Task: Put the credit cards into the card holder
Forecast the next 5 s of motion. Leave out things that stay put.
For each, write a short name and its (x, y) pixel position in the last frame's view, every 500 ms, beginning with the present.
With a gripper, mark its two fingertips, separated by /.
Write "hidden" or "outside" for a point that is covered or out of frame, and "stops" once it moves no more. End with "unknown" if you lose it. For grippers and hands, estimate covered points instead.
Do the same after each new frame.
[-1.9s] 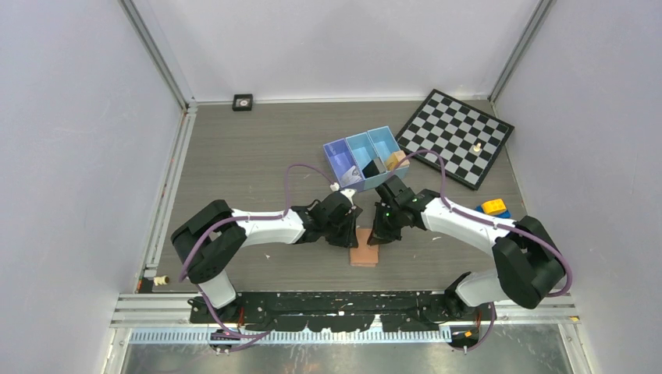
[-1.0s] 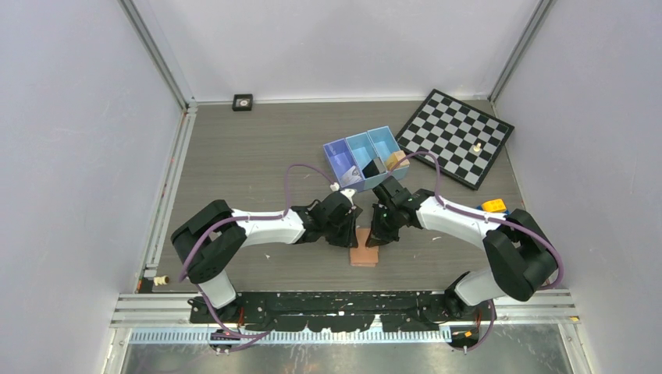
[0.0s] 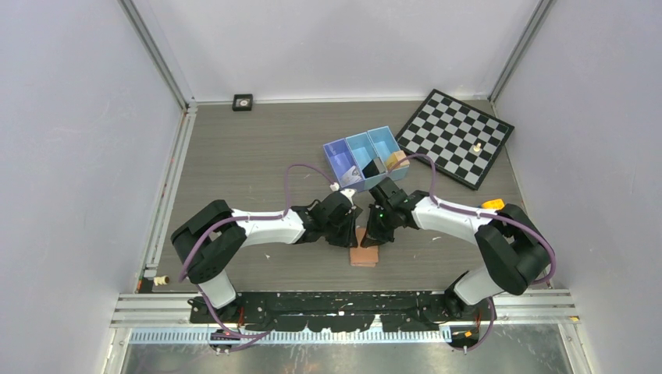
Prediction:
brown leather card holder: (364, 247) (364, 247) (364, 247) (351, 239) (348, 237) (350, 237) (364, 238) stops
robot's left gripper: (353, 244)/(356, 245) (352, 244)/(356, 244) (350, 242)/(354, 243) (336, 230)/(339, 230) (329, 225)/(330, 225) (328, 224)/(329, 224) (325, 220)/(331, 220) (340, 237)/(352, 238) (350, 232)/(358, 233) stops
robot's right gripper: (364, 244)/(364, 244) (365, 244)/(365, 244) (363, 245)/(363, 245) (353, 237)/(353, 237) (348, 233)/(348, 233) (342, 232)/(342, 232) (364, 226)/(366, 227) (384, 234)/(393, 237) (375, 234)/(385, 237) (378, 236)/(381, 237) (376, 233)/(376, 233)

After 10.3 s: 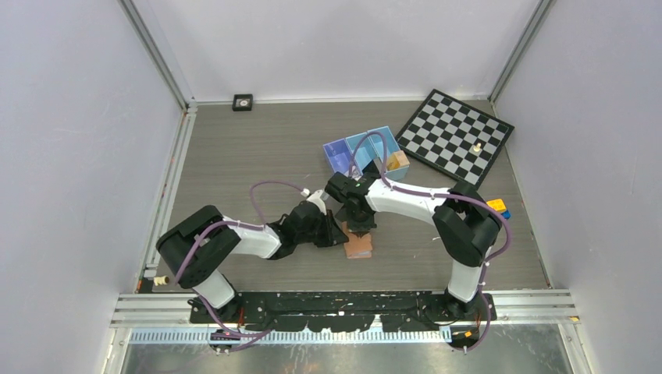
brown leather card holder: (357, 240) (349, 248) stops
robot's left gripper: (346, 239)/(348, 239) (337, 247)/(340, 247) stops
robot's right gripper: (360, 234)/(360, 234) (353, 232)/(356, 232) (350, 237)/(356, 236) (357, 241)/(360, 241) (355, 242)/(358, 241) (356, 243)/(358, 243) (356, 242)/(356, 242) (351, 244)/(351, 244) stops

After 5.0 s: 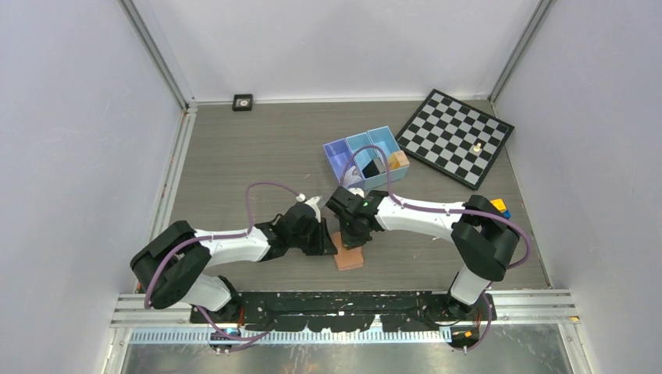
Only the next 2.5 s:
robot's left gripper: (334, 251)/(336, 251) (334, 251)/(336, 251) (334, 249)/(337, 249) (320, 242)/(339, 242) (269, 206)/(295, 198) (217, 189)/(251, 185)
robot's right gripper: (349, 246)/(349, 246) (347, 247)/(347, 247) (347, 242)/(348, 242) (354, 225)/(366, 227) (409, 199)/(424, 206) (443, 186)/(460, 194)

